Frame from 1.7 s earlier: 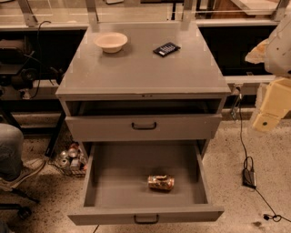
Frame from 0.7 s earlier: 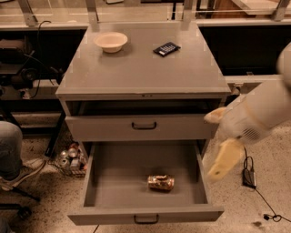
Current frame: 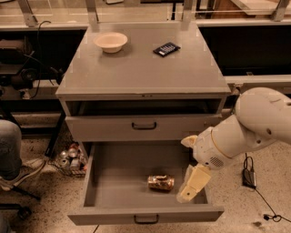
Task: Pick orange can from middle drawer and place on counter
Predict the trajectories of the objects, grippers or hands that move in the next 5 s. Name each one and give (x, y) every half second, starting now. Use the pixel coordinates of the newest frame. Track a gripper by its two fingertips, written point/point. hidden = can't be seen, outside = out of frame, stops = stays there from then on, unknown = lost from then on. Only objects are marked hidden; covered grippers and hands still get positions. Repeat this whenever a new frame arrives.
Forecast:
orange can: (161, 182) (161, 182) (161, 182) (161, 182) (161, 182) (161, 182) (161, 182) (160, 181) (163, 181) (169, 179) (179, 173)
robot gripper with yellow fingers: (181, 142)/(180, 200) (179, 145)/(172, 193) (173, 149)/(162, 190) (167, 154)/(154, 190) (166, 157)/(153, 192) (165, 162)/(154, 192) (161, 169)/(154, 189) (159, 173)/(154, 188) (162, 173)/(158, 189) (167, 170)/(165, 188) (177, 163)/(176, 182)

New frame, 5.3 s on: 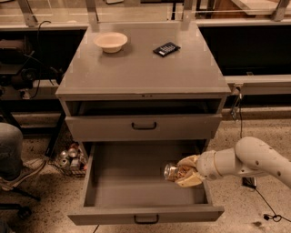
orange can: (180, 173) (186, 164) (196, 152) (202, 134) (205, 126) (211, 104) (218, 78) (207, 64) (192, 57) (174, 61) (165, 64)
robot gripper with yellow fingers: (178, 163)/(176, 182) (184, 155)/(182, 174) (194, 142)/(191, 163) (200, 123)/(197, 146) (202, 115)/(199, 138) (209, 91)/(204, 116) (216, 63)/(212, 92) (205, 49)/(202, 76) (188, 43)/(190, 69) (168, 50)/(172, 71) (159, 54)/(163, 72)

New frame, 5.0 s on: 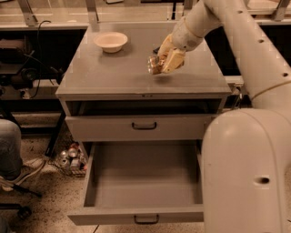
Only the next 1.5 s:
orange can: (165, 64) (161, 66) (160, 66) (159, 68)
robot gripper with yellow fingers: (159, 54)/(163, 72) (155, 54)/(160, 75) (154, 50)/(160, 77) (164, 37)/(169, 76)

